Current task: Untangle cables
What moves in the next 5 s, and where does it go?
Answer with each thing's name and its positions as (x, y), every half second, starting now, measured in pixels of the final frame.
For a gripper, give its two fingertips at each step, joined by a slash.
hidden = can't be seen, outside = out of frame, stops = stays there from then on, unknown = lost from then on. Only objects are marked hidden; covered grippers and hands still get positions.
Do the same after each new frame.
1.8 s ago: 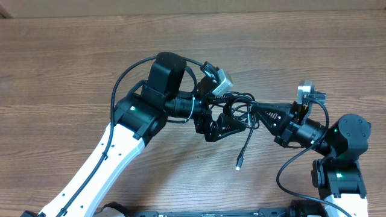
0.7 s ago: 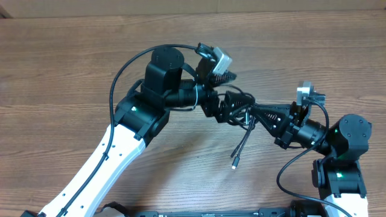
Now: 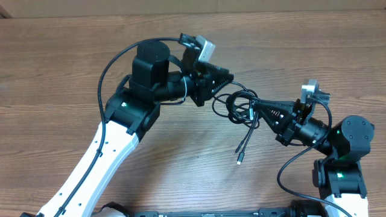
long black cable: (240, 112) (242, 118) (247, 115) (247, 107) (242, 104) (245, 94) (232, 79) (247, 100) (228, 140) (222, 127) (207, 102)
short black cable: (242, 115) (244, 120) (249, 118) (249, 110) (244, 105) (246, 95) (234, 80) (249, 99) (239, 133) (234, 119) (207, 99)
robot's left gripper: (229, 74)/(233, 77) (242, 98)/(243, 99) (246, 110)/(247, 112) (249, 101)/(249, 101) (244, 82)/(244, 82) (239, 68)/(239, 68) (236, 57)/(236, 57) (255, 112)/(255, 113) (254, 125)/(254, 125) (246, 96)/(246, 96) (179, 73)/(208, 72)
robot's right gripper: (256, 103)/(256, 103) (256, 103)/(256, 103) (258, 100)/(258, 100) (255, 105)/(256, 104) (253, 110)/(253, 110) (251, 113)/(251, 113) (252, 113)/(253, 111) (257, 100)/(272, 98) (267, 96)/(285, 103) (258, 104)/(275, 108) (259, 116)/(276, 126)

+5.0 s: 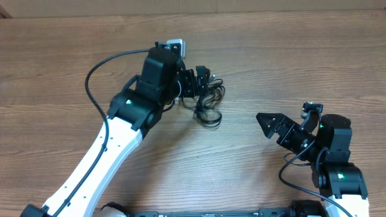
long black cable: (207, 102) (210, 99) (217, 101) (224, 103) (232, 119) (259, 121) (223, 87) (201, 77) (199, 80) (218, 84) (246, 91)
short black cable: (207, 99) (212, 88) (220, 90) (228, 92) (236, 119) (264, 110) (239, 102) (223, 98) (211, 95) (226, 99) (251, 108)
robot's left gripper: (179, 73)/(208, 72) (176, 113)/(206, 117) (200, 109)/(224, 113) (214, 117)/(214, 117) (215, 110)/(215, 110) (253, 108)/(253, 108) (225, 81)/(225, 81) (176, 58)/(176, 58) (180, 67)/(181, 67) (201, 72)/(201, 72) (237, 73)/(237, 73)
robot's right gripper: (259, 116)/(276, 126) (258, 117)/(275, 127) (258, 118)/(276, 128) (256, 121)/(275, 131) (250, 125)/(267, 125) (256, 129)/(277, 134) (263, 140)/(288, 149) (264, 138)/(288, 149) (288, 93)/(314, 104) (288, 96)/(317, 103) (265, 107)/(293, 92)

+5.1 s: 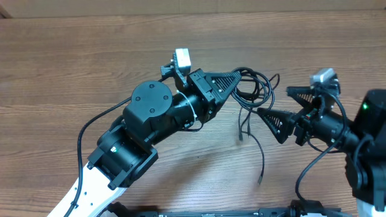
long black cable: (252, 92) (255, 100) (260, 107) (251, 110) (249, 104) (246, 99) (235, 100) (223, 102) (211, 102) (210, 108) (243, 128)
short black cable: (256, 110) (256, 114) (259, 117) (250, 125) (243, 122) (241, 117) (234, 113) (228, 109) (213, 108) (198, 111) (229, 121)
robot's left gripper: (239, 76)/(239, 76) (244, 83)/(244, 83) (249, 89)/(249, 89) (214, 68)/(237, 63) (201, 99)/(227, 103) (218, 88)/(244, 95) (262, 89)/(263, 89) (220, 93)/(221, 93) (194, 76)/(195, 76) (196, 86)/(197, 86) (240, 96)/(241, 96)
robot's right gripper: (260, 109)/(284, 90) (256, 98)/(256, 98) (252, 103)/(257, 90) (260, 106)/(260, 106) (255, 95)/(255, 95) (254, 93)/(254, 93) (255, 93)/(255, 93) (257, 78)/(257, 78) (278, 98)/(278, 98) (255, 93)/(274, 86) (244, 116)/(249, 98)

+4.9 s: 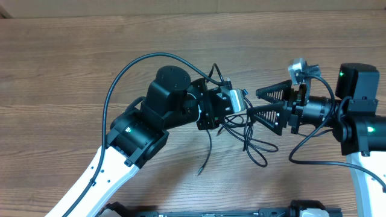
long black cable: (242, 128) (244, 128) (247, 119) (245, 103) (245, 110) (248, 113) (245, 113) (230, 111) (205, 124) (180, 137) (180, 137)
short black cable: (228, 122) (233, 116) (235, 107) (231, 90) (228, 98) (235, 99) (235, 101) (226, 106) (216, 126) (207, 146) (207, 146)
robot's left gripper: (238, 96)/(238, 97) (238, 86)/(242, 96) (200, 71)/(211, 81) (192, 79)/(199, 78) (218, 84)/(226, 82) (233, 87)/(241, 85) (233, 96)/(242, 94) (176, 101)/(184, 96) (131, 108)/(140, 104) (112, 113)/(140, 98) (115, 98)/(147, 90)
robot's right gripper: (248, 112)/(255, 94) (239, 112)/(239, 112) (240, 97)/(240, 97) (242, 75)/(242, 75) (240, 81)/(240, 81) (240, 85)/(240, 85) (241, 82)/(241, 82) (241, 83)/(241, 83) (264, 68)/(264, 66) (265, 72)/(268, 71) (215, 99)/(234, 109)

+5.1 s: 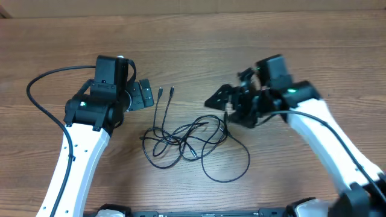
long black cable: (180, 137) (180, 137) (180, 137) (178, 138) (177, 139) (177, 140) (180, 136) (201, 126) (231, 124) (249, 135) (253, 148)
short black cable: (207, 146) (207, 146) (207, 146) (207, 144) (208, 141) (208, 142) (209, 135) (224, 111) (262, 88) (302, 91) (313, 101)
robot's right gripper: (207, 105)/(227, 118) (197, 135)/(221, 153) (198, 137)/(213, 153) (198, 144)/(198, 144) (214, 116)/(222, 121) (197, 129)/(212, 139) (203, 137)/(203, 137) (238, 59)/(238, 59) outside outside outside

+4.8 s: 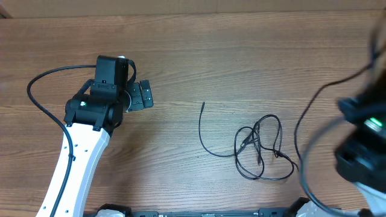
short black cable: (320, 105) (304, 95) (296, 108) (329, 136) (340, 113) (340, 112) (340, 111) (330, 110) (319, 109) (319, 107) (321, 104)
robot's right gripper: outside outside outside outside outside outside outside (373, 69)/outside (314, 75)/(339, 87) (269, 114)/(288, 119) (259, 105)/(277, 111)

